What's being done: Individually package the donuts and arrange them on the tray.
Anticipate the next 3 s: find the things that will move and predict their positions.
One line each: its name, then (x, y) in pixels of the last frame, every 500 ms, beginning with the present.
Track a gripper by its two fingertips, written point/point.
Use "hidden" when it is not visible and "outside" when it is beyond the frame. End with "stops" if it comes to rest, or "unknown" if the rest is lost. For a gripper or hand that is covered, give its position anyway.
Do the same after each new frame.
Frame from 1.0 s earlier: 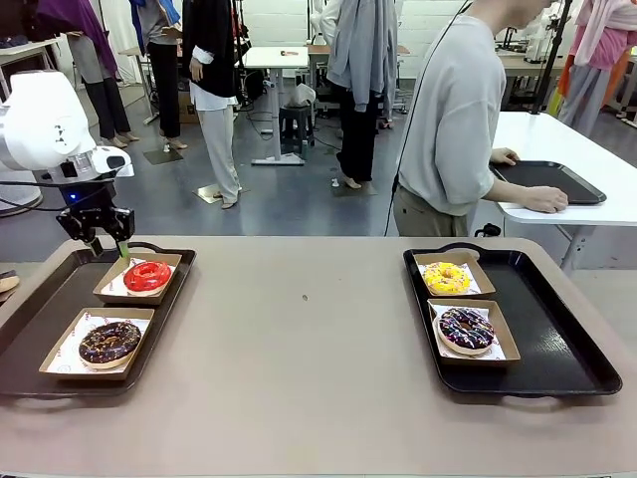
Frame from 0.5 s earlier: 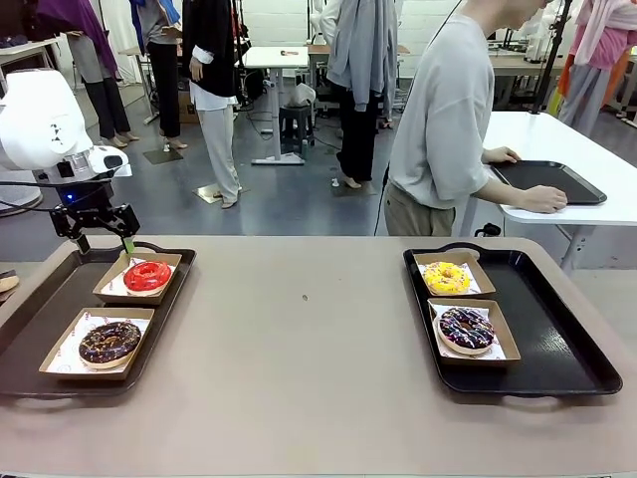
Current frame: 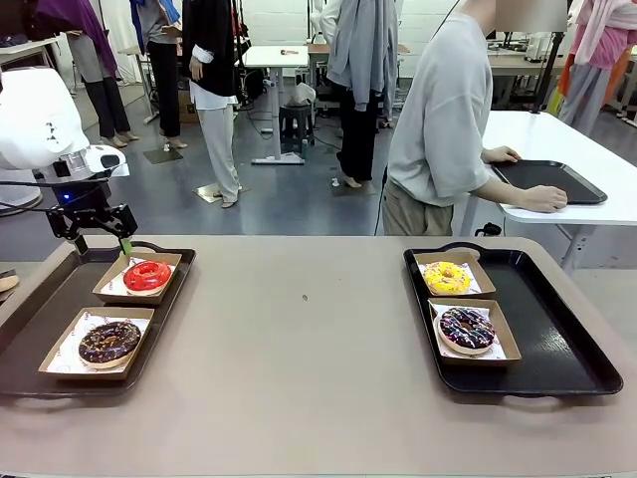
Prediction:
robot's left gripper: (126, 252)/(86, 253) (127, 254)/(87, 255) (130, 251)/(90, 254) (73, 198)/(58, 226) outside outside outside

